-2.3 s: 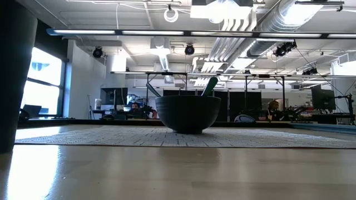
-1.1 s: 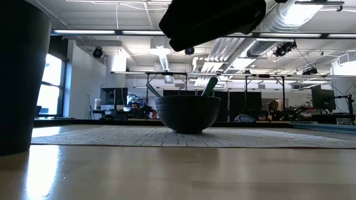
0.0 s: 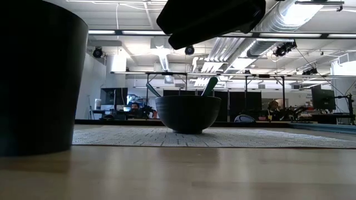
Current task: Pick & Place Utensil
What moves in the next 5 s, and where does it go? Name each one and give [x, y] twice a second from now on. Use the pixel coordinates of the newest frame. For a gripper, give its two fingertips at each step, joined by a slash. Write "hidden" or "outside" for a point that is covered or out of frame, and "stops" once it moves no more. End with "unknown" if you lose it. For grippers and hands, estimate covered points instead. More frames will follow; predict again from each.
tall dark cup: [31, 77] [66, 58] [101, 40] [235, 25] [280, 81] [301, 89] [298, 88] [281, 88] [271, 83] [275, 37] [268, 35]
robot's left gripper: [43, 98]/outside [82, 94]/[73, 85] [114, 69]/[110, 45] [239, 32]/outside [285, 81]/outside [269, 93]/outside [257, 102]/[340, 85] [251, 110]/[326, 104] [252, 110]/[328, 102] [203, 99]/[236, 91] [164, 119]/[163, 127]
robot's right gripper: [159, 28]/[170, 45] [159, 26]/[169, 44] outside outside outside outside [345, 99]/[295, 92] [278, 0]/[254, 44] outside/[243, 46] outside outside

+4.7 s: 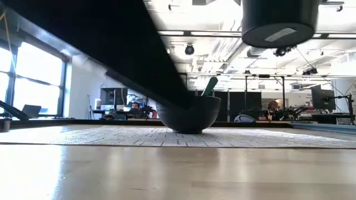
tall dark cup: [280, 8] [260, 52] [249, 88] [250, 104] [250, 106] stops
robot's left gripper: [176, 106]/[191, 108] [164, 119]/[162, 127] stops
robot's right gripper: outside outside/[247, 8] [236, 81]/[253, 83] [235, 90]/[250, 92] [238, 92]/[251, 95] [238, 95]/[254, 98] [241, 104]/[257, 106] [250, 114]/[267, 117] [270, 105]/[280, 110] outside outside

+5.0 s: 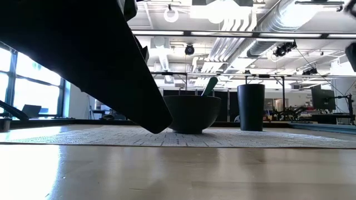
pink straw: hidden hidden hidden hidden hidden [305, 36] [271, 43] [246, 53] [243, 68] [253, 73] [246, 87]
robot's left gripper: [164, 119]/[163, 127] [164, 119]/[163, 127] [164, 119]/[163, 127] [164, 119]/[163, 127] [164, 119]/[163, 127] [164, 119]/[163, 127] [164, 119]/[163, 127] [164, 119]/[163, 127] [164, 119]/[163, 126] [173, 114]/[181, 109] [177, 113]/[188, 109]
robot's right gripper: outside outside outside outside outside outside [265, 11]/[265, 11] [238, 16]/[238, 16] [228, 34]/[228, 34] [242, 39]/[242, 39] [234, 54]/[237, 54]

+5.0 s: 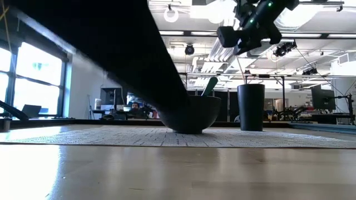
robot's left gripper: [177, 113]/[188, 109] outside [156, 4]/outside [192, 26]/outside [194, 1]/outside [143, 6]/outside [126, 21]/outside [129, 45]/[132, 33] [125, 41]/[133, 35] [127, 43]/[132, 38] [126, 48]/[130, 41]
robot's right gripper: [234, 54]/[237, 54] [231, 42]/[239, 42] [259, 19]/[261, 25] [278, 4]/[276, 12] [268, 27]/[265, 33] outside outside/[247, 4] [268, 23]/[262, 29] [271, 34]/[266, 39] [280, 37]/[275, 43] [281, 42]/[276, 47]

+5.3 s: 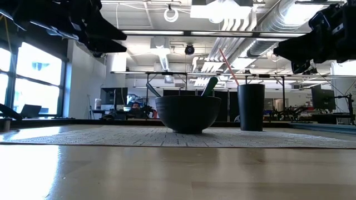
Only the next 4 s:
robot's left gripper: [128, 50]/[128, 39] [127, 50]/[121, 39] [115, 35]/[111, 25] [91, 29]/[81, 21] [88, 48]/[81, 44] [88, 50]/[81, 45] stops

